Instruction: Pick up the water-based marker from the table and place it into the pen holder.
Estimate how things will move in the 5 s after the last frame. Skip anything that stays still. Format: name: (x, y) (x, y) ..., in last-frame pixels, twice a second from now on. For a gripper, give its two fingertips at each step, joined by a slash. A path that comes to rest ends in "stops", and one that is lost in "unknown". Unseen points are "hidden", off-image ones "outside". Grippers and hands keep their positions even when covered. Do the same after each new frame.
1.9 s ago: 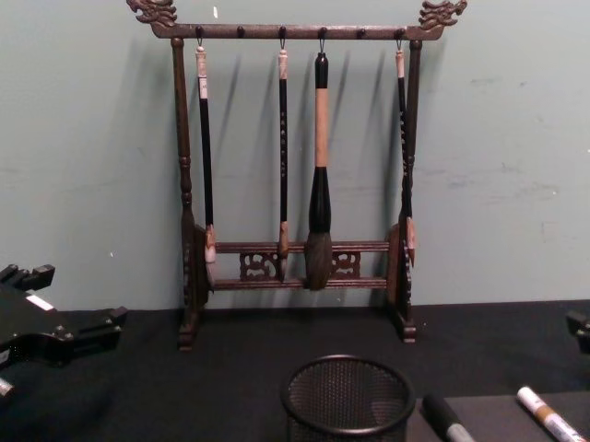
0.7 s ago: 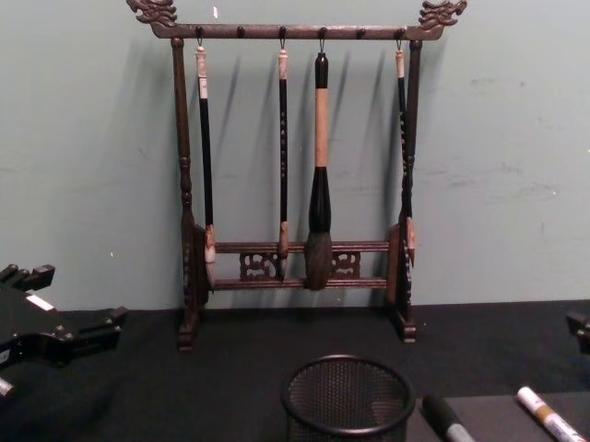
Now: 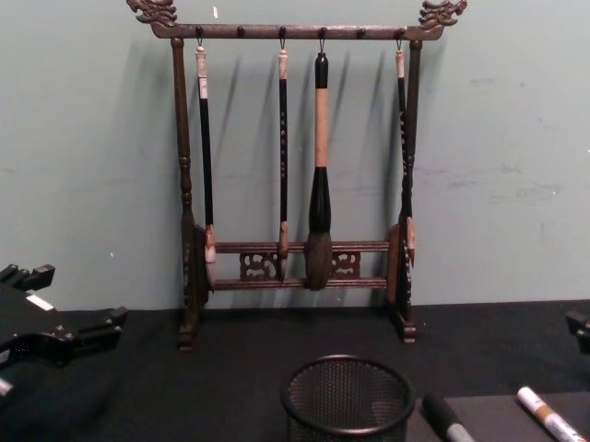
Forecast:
robot's right gripper: (576, 320)/outside (583, 321)/outside (575, 339)/outside (545, 357)/outside (528, 387)/(588, 363) (521, 409)/(582, 385) (522, 427)/(583, 401) (524, 433)/(586, 406) (524, 440)/(585, 414) outside/(587, 419) outside/(584, 420)

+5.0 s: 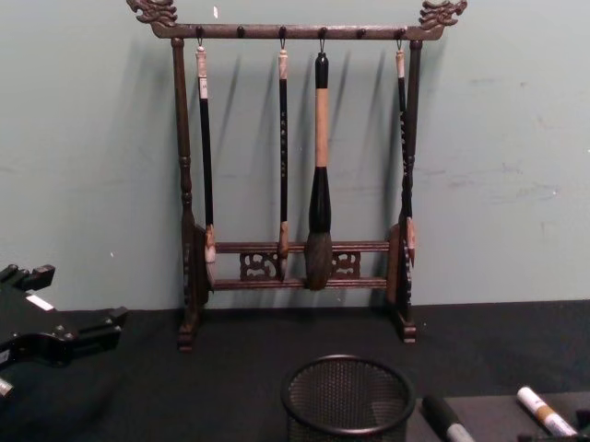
white marker with gold band: (567, 431) (566, 432) (554, 433) (539, 349) (525, 264) (447, 236) (367, 259) (332, 295) (317, 325) (309, 359) (319, 385)
robot's right gripper: outside/(584, 420) (541, 438)/(571, 425) (552, 434)/(564, 429) (540, 377)/(551, 372) (511, 248)/(521, 244) (432, 213)/(442, 210) (346, 242)/(356, 239) (312, 278)/(323, 274) (296, 309)/(307, 304) (296, 310)/(308, 305) (279, 313)/(317, 297)

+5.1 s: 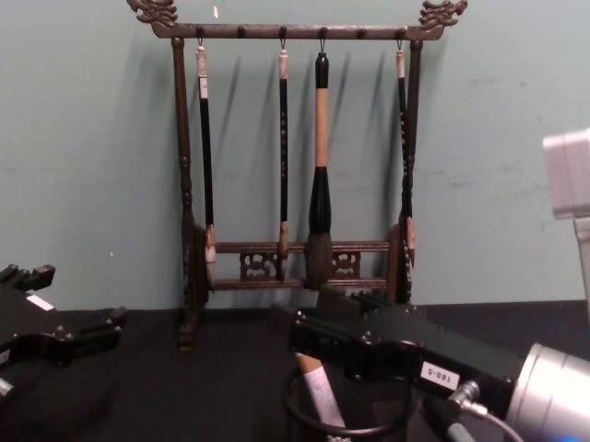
robot's right gripper: (276, 314)/(320, 296) (281, 302)/(339, 278) (375, 265)/(436, 246) (439, 325)/(501, 298) (437, 386)/(497, 352) (425, 426)/(485, 390) (420, 439)/(481, 403) outside/(481, 412) outside/(480, 419) outside/(480, 419) outside/(467, 425)

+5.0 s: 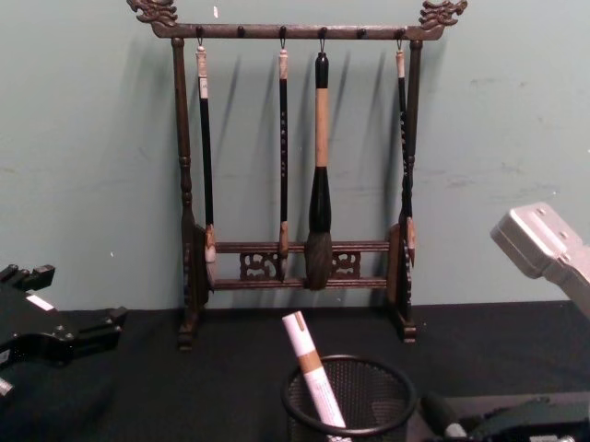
white marker with gold band: (322, 389) (322, 389) (322, 389) (322, 389) (322, 389) (322, 389) (322, 389) (322, 389) (318, 392) (308, 397) (311, 395)
gray marker with black cap: (456, 435) (449, 437) (453, 416) (450, 318) (406, 272) (374, 286) (342, 300) (332, 319) (331, 347) (335, 391) (339, 401)
robot's right gripper: outside/(467, 425) (445, 439)/(458, 432) (437, 413)/(449, 406) (429, 304)/(442, 299) (389, 252)/(401, 249) (337, 257)/(350, 255) (319, 279)/(332, 277) (314, 296)/(327, 294) (311, 309)/(324, 306) (302, 309)/(328, 303) (286, 313)/(341, 299)

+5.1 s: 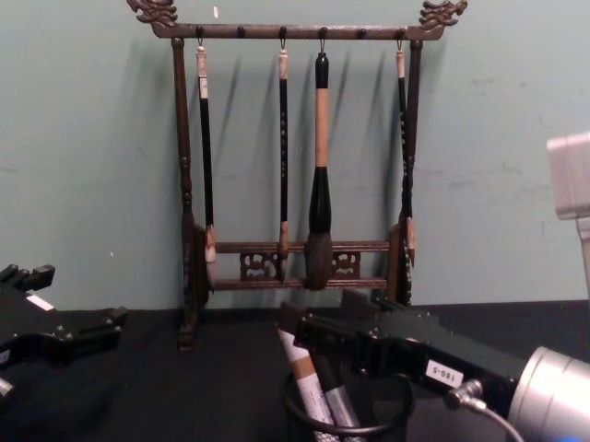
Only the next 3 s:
robot's right gripper: (285, 314)/(343, 299) (310, 286)/(370, 271) (425, 243)/(488, 230) (490, 293)/(557, 268) (506, 337)/(573, 306) stops

